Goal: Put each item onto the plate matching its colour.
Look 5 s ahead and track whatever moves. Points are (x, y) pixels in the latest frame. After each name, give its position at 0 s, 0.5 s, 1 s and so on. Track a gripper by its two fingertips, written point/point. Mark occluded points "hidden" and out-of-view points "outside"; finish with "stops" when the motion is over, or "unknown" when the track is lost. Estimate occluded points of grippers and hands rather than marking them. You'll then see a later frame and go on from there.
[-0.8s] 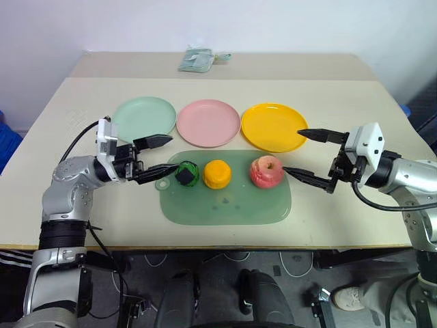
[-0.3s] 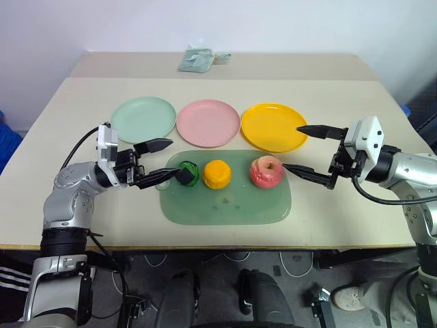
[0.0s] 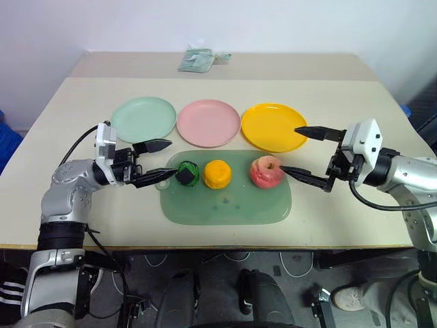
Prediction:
green toy vegetable with black patch: (186, 174) (186, 174) (186, 174) (174, 147) (147, 117) (139, 122) hidden (137, 127) stops
yellow-orange toy fruit: (217, 174) (217, 174) (217, 174) (217, 174) (217, 174) (217, 174) (215, 174) (213, 169) (212, 155) (211, 141) (240, 104)
left gripper: (173, 142)/(179, 169) (176, 151)/(181, 178) (185, 158)/(190, 181) (173, 136)/(183, 150) (141, 109)/(155, 114) (127, 101)/(150, 103) (153, 107)/(167, 120) (171, 123)/(176, 143) (167, 130)/(173, 151) (164, 137)/(169, 160) (161, 129)/(170, 151)
right gripper: (294, 130)/(279, 167) (278, 133)/(263, 173) (271, 135)/(255, 175) (270, 126)/(252, 167) (263, 115)/(240, 147) (261, 110)/(237, 137) (262, 119)/(241, 148) (253, 128)/(235, 157) (239, 128)/(222, 152) (225, 128)/(210, 148) (245, 103)/(227, 119)

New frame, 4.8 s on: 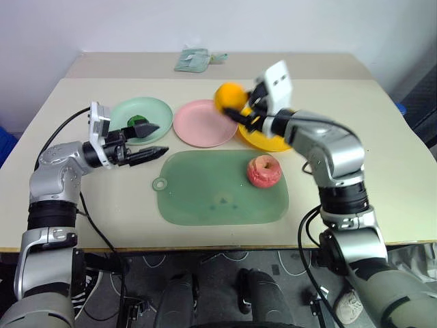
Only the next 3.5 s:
yellow-orange toy fruit: (231, 98) (253, 113) (275, 127) (284, 133) (284, 133) hidden (283, 133) (283, 133)
pink-red apple: (262, 171) (262, 171) (262, 171) (262, 171) (243, 145) (211, 115) (203, 128) (203, 128)
left gripper: (160, 127)/(169, 148) (163, 132)/(171, 155) (167, 137)/(172, 163) (170, 141)/(173, 168) (162, 131)/(171, 152) (151, 119)/(168, 134) (156, 128)/(170, 148) (165, 134)/(172, 163)
right gripper: (240, 95)/(222, 109) (253, 114)/(235, 133) (265, 134)/(249, 157) (267, 152)/(252, 175) (248, 131)/(234, 150) (219, 97)/(201, 112) (227, 108)/(207, 124) (294, 143)/(276, 178)

